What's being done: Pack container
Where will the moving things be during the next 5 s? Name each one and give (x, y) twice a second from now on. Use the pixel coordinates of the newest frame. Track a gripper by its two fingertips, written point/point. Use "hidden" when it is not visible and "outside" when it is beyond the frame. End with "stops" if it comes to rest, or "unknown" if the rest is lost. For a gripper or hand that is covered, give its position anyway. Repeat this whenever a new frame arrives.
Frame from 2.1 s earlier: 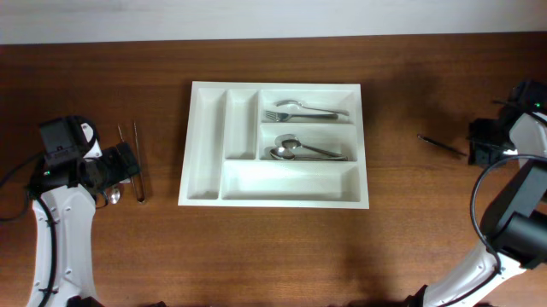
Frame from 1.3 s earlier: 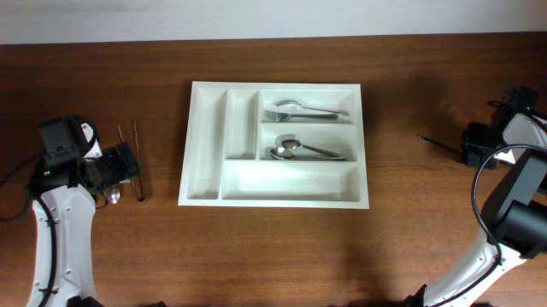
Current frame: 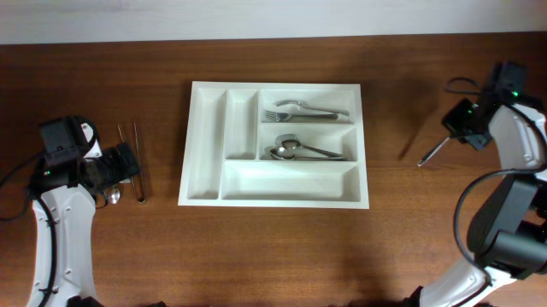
metal fork: (446, 141) (373, 115) (324, 98) (316, 101) (311, 110) stops
robot's left gripper: (86, 177)/(129, 159) (86, 177)/(129, 159) (86, 177)/(129, 159) (86, 177)/(129, 159) (86, 177)/(129, 159) (86, 177)/(129, 159) (92, 172)/(134, 153) (99, 176)/(138, 159) (125, 196)/(152, 182) (132, 189)/(152, 180) (129, 189)/(148, 181)
robot's right gripper: (452, 130)/(452, 130) (357, 104)/(357, 104) (316, 86)/(316, 86) (306, 99)/(309, 87) (319, 81)/(343, 59) (432, 75)/(475, 77) (468, 88)/(515, 107) stops

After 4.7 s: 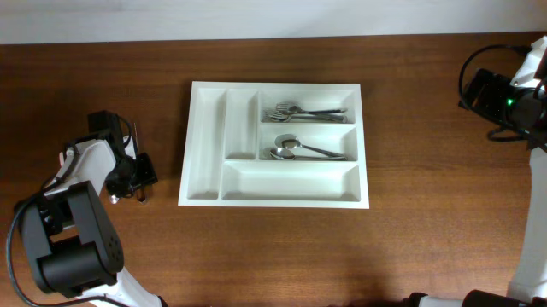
metal tongs: (135, 162) (133, 156) (130, 151) (146, 136) (188, 108) (204, 113) (208, 136) (210, 143) stops
robot's left gripper: (132, 189)/(151, 181) (130, 188)/(147, 181) (137, 187)/(140, 186) (135, 142)/(140, 142) (197, 113)/(203, 115) (198, 139)/(204, 140) (195, 149)/(206, 151) (172, 139)/(200, 142) (101, 157)/(132, 149) (80, 183)/(105, 168) (99, 184)/(114, 169)

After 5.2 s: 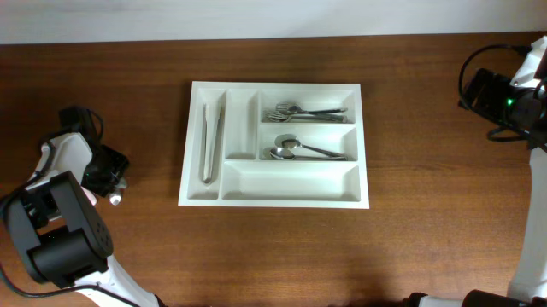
robot's left gripper: (105, 191)/(117, 174) (106, 190)/(116, 173) (113, 180)/(114, 179) (116, 179)/(117, 177) (111, 166)/(111, 166) (117, 161)/(117, 161) (161, 133)/(161, 133) (219, 118)/(219, 118) (231, 127)/(231, 127) (238, 129)/(238, 129) (236, 128)/(246, 130)

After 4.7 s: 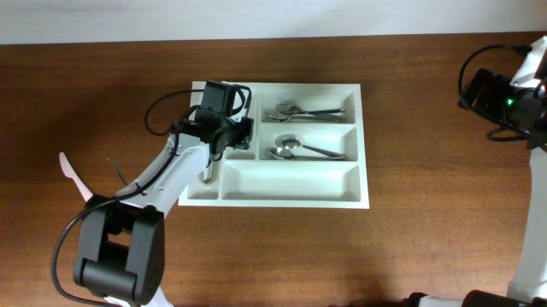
robot's left gripper: (242, 127)/(242, 127) (227, 131)/(239, 132) (129, 129)/(155, 124) (114, 203)/(135, 190) (114, 206)/(130, 200) (123, 200)/(139, 199) (115, 194)/(131, 194) (119, 195)/(133, 197) (121, 194)/(136, 195) (117, 180)/(132, 182) (134, 171)/(150, 175)

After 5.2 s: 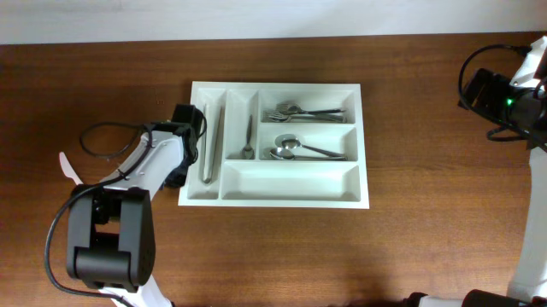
small metal spoon: (121, 179) (121, 179) (121, 179) (121, 179) (120, 179) (119, 178) (137, 146) (185, 104) (230, 98) (235, 118) (237, 125)
robot's left gripper: (140, 177)/(158, 182) (137, 202)/(154, 205) (125, 206)/(141, 208) (129, 199)/(141, 200) (134, 200)/(138, 201) (134, 200)/(134, 200) (139, 187)/(139, 187) (194, 116)/(194, 116) (233, 126)/(233, 126) (239, 148)/(239, 148) (241, 151)/(241, 151)

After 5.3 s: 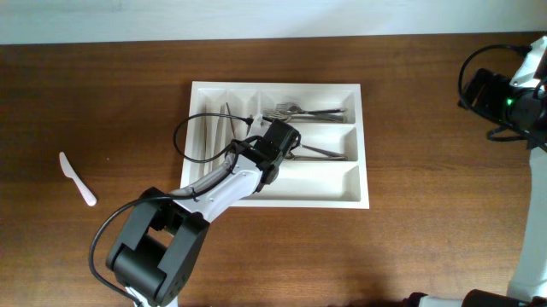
pink plastic knife: (77, 179) (77, 179) (77, 179) (77, 179) (77, 179) (77, 179) (76, 180) (74, 182) (74, 185) (83, 173) (91, 142)
robot's left gripper: (240, 152)/(240, 152) (224, 127)/(245, 136) (134, 112)/(168, 114) (75, 172)/(97, 153) (69, 190)/(90, 170) (74, 208)/(94, 191) (64, 196)/(83, 180) (61, 190)/(75, 178) (69, 187)/(72, 185) (74, 182)/(77, 180) (120, 130)/(124, 130)

